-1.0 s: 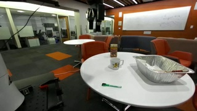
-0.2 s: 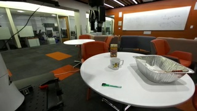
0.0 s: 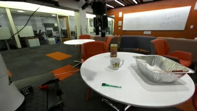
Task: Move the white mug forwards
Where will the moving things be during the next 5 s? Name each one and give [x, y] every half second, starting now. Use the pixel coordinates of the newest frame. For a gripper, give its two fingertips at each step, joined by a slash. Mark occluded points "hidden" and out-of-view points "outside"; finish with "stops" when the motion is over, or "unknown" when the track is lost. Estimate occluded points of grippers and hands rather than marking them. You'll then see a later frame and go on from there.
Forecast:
gripper: [103, 37]/[98, 35] [110, 52]/[107, 49] [115, 58]/[112, 55] [118, 62]/[115, 58] [117, 65]/[115, 62] [117, 65]/[116, 64] [117, 61]/[117, 60] [108, 57]/[107, 56] [114, 59]/[112, 57] [115, 63]/[111, 59] [118, 67]/[115, 63]

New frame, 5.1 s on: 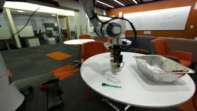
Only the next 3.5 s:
white mug with yellow emblem: [116, 65] [116, 65] [117, 65] [113, 64] [103, 64] [98, 67] [97, 69] [97, 69]
gripper: [119, 67]/[115, 63] [119, 69]/[117, 66] [119, 68]/[119, 67] [116, 65]/[115, 64] [104, 65]/[103, 64] [99, 71]/[98, 70] [99, 72]/[98, 70] [104, 60]/[99, 56]

